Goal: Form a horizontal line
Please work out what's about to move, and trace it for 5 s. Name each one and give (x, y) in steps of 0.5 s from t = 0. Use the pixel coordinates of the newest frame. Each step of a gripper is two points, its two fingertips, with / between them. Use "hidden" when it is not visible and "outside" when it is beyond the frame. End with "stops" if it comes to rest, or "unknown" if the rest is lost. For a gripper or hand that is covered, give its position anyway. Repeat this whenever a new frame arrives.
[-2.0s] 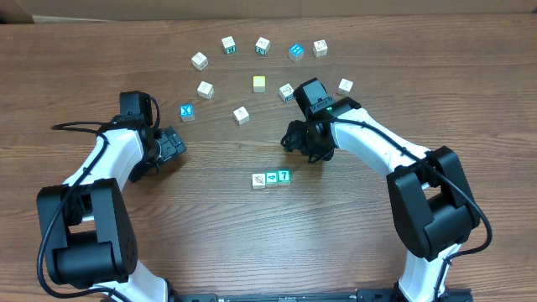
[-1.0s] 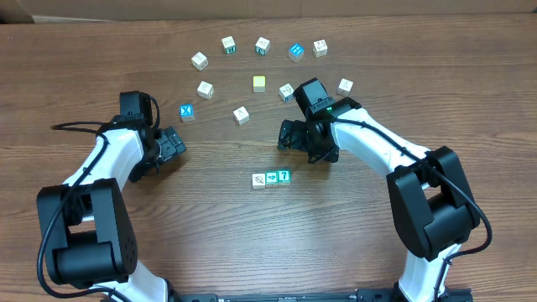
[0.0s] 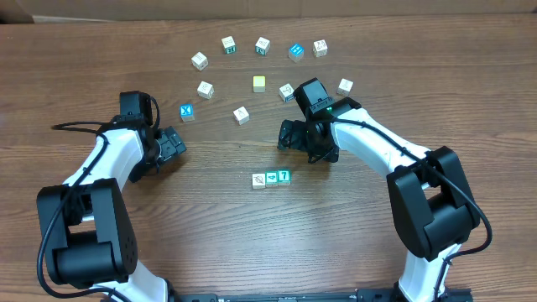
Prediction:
robot's right gripper: (283, 145)/(318, 153) (283, 145)/(318, 153) (283, 145)/(318, 153) (283, 145)/(317, 153) (299, 94)/(318, 97) (308, 62)/(339, 66) (290, 67)/(313, 63) (282, 85)/(300, 79) (279, 90)/(293, 85) (281, 94)/(291, 90) (290, 97)/(298, 95)

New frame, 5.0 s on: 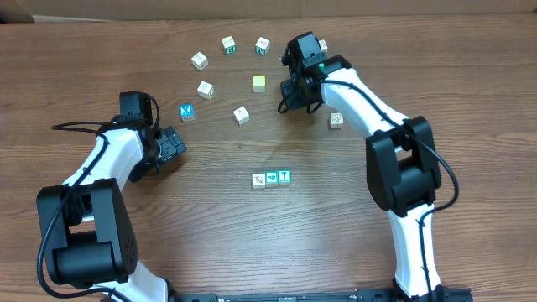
white and blue letter block: hidden hidden (323, 130) (325, 150) (324, 155) stops
robot's right gripper: (290, 97)/(298, 95) (314, 88)/(324, 87) (321, 129)/(331, 130) (322, 150)/(331, 152) stops

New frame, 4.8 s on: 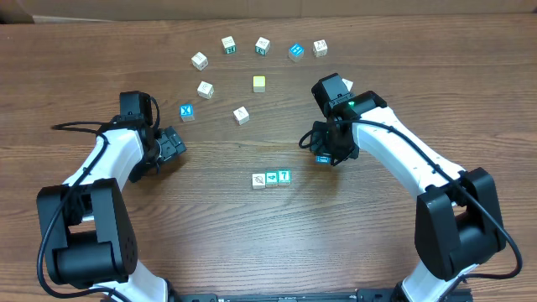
white and blue letter block: (322, 156) (323, 162) (321, 165) (319, 168) stops
robot's right gripper: (321, 151)/(330, 152) (321, 157)/(330, 158) (319, 158)/(328, 159) (319, 160)/(329, 161) (316, 159)/(332, 161) (317, 160)/(332, 162) (316, 163)/(332, 165) (315, 165)/(329, 166) stops

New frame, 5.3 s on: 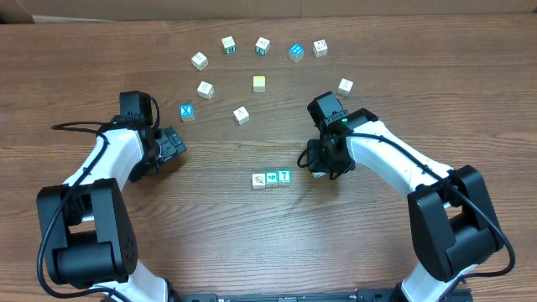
white and blue letter block: (319, 170) (320, 172) (317, 172) (316, 172) (313, 172) (311, 172) stops
robot's right gripper: (313, 166)/(327, 167) (315, 168)/(327, 168) (311, 168)/(323, 169) (311, 168)/(322, 169) (308, 168)/(319, 169) (307, 167)/(318, 169) (306, 168)/(317, 169) (304, 166)/(315, 168) (307, 159)/(320, 162) (319, 158)/(319, 158) (322, 163)/(322, 163)

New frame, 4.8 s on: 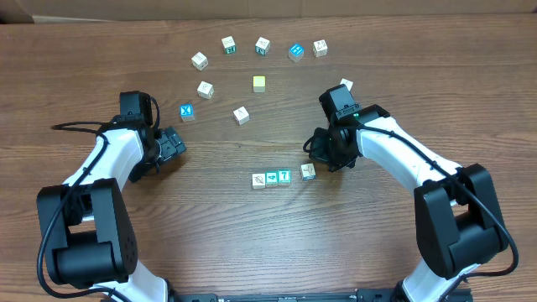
robot's right gripper: (320, 159)/(320, 159) (325, 163)/(325, 163) (326, 166)/(326, 166) (326, 167)/(326, 167) (326, 166)/(326, 166) (326, 166)/(326, 166) (326, 167)/(326, 167) (329, 169)/(329, 169) (325, 170)/(325, 170) (323, 171)/(323, 171) (316, 173)/(316, 173)

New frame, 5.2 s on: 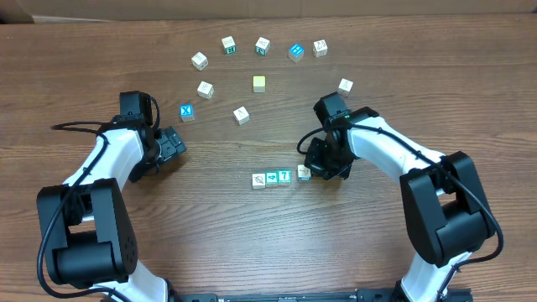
robot's right gripper: (314, 174)/(314, 174) (312, 172)/(312, 172) (312, 164)/(312, 164) (307, 169)/(307, 169) (304, 167)/(304, 167) (304, 168)/(304, 168) (303, 167)/(303, 167) (308, 169)/(308, 169) stops

